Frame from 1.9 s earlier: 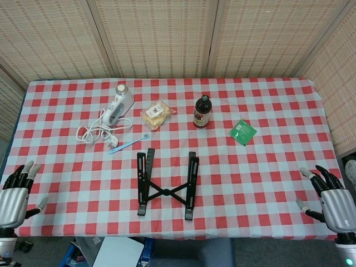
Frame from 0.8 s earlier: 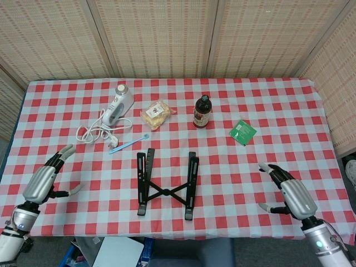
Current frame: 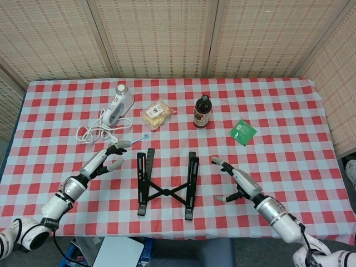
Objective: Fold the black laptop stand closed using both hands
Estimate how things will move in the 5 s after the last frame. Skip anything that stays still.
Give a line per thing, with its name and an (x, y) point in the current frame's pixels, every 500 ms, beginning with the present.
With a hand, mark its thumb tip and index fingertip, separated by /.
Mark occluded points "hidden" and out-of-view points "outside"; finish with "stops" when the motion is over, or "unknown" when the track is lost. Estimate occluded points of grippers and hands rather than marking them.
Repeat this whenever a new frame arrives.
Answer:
black folding laptop stand: (167, 184) (167, 184) (161, 185) (156, 186) (155, 188) (155, 189) stops
left robot hand: (123, 159)/(131, 144) (141, 163)/(149, 154) (134, 162)/(143, 156) (125, 171)/(137, 165) (120, 186)/(134, 179) (118, 195)/(134, 187) (119, 197)/(133, 189) (119, 199)/(133, 188) (121, 204)/(132, 184) (123, 215)/(136, 192) (128, 214)/(138, 196)
right robot hand: (215, 197)/(212, 160) (198, 190)/(195, 154) (180, 196)/(175, 158) (177, 206)/(169, 165) (178, 218)/(168, 177) (179, 227)/(169, 185) (178, 229)/(170, 190) (178, 228)/(171, 192) (178, 227)/(171, 192) (176, 224)/(167, 187) (173, 229)/(161, 190)

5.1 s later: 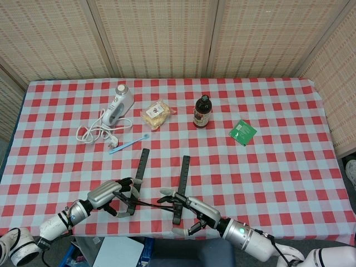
left robot hand: (129, 214)/(139, 196) (127, 208)/(133, 195) (125, 206)/(128, 196) (126, 206)/(128, 197) (126, 206)/(127, 199) (126, 205)/(127, 199) (127, 205)/(128, 199) (128, 206)/(130, 200) (128, 205)/(133, 196) stops
right robot hand: (172, 230)/(160, 191) (173, 233)/(160, 194) (173, 234)/(160, 194) (174, 233)/(161, 194) (174, 233)/(161, 193) (175, 232)/(163, 193) (179, 232)/(167, 192) (193, 229)/(184, 201) (190, 219)/(189, 205) (186, 218)/(185, 209) (187, 216)/(188, 209)

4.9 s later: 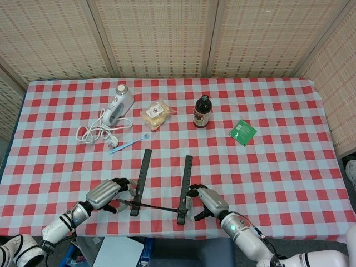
black folding laptop stand: (158, 192) (158, 192) (158, 192) (158, 192) (158, 192) (158, 192) (159, 192) (161, 187) stops
left robot hand: (128, 205)/(133, 196) (128, 205)/(135, 196) (128, 205)/(136, 196) (128, 205)/(136, 196) (128, 205)/(136, 196) (128, 205)/(136, 196) (125, 207)/(137, 180) (112, 199)/(123, 170) (106, 184)/(118, 156) (121, 175)/(141, 152) (131, 173)/(151, 154)
right robot hand: (187, 216)/(189, 209) (186, 217)/(188, 210) (185, 217)/(188, 209) (184, 216)/(185, 208) (181, 217)/(184, 210) (181, 216)/(182, 209) (181, 215)/(173, 179) (186, 195)/(187, 154) (202, 177)/(203, 135) (197, 198)/(175, 169) (192, 197)/(166, 176)

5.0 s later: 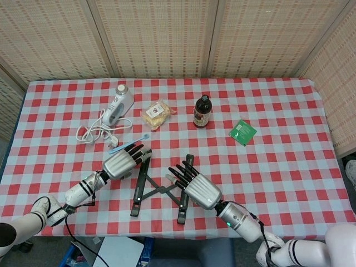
left robot hand: (131, 173)/(151, 154) (135, 175)/(154, 155) (136, 176)/(155, 155) (138, 177)/(155, 156) (140, 181)/(157, 157) (142, 184)/(160, 158) (143, 182)/(159, 156) (125, 171)/(138, 143) (115, 170)/(126, 140) (111, 169)/(120, 140) (110, 170)/(119, 140)
right robot hand: (192, 197)/(166, 176) (192, 197)/(169, 176) (191, 196)/(167, 176) (189, 195)/(165, 173) (186, 192)/(162, 171) (182, 190)/(159, 170) (177, 191)/(153, 170) (172, 195)/(147, 184) (175, 196)/(142, 195) (176, 196)/(143, 197) (174, 196)/(146, 197)

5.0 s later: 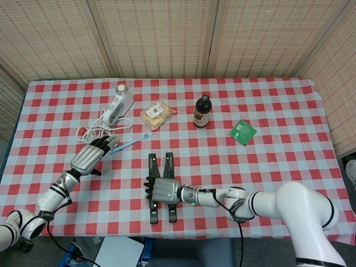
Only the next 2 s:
left robot hand: (110, 170)/(119, 140) (112, 170)/(122, 141) (106, 169)/(113, 139) (77, 169)/(76, 136) (50, 182)/(42, 148)
right robot hand: (174, 196)/(146, 197) (172, 196)/(150, 197) (184, 194)/(149, 178) (230, 175)/(210, 144) (287, 194)/(289, 155)

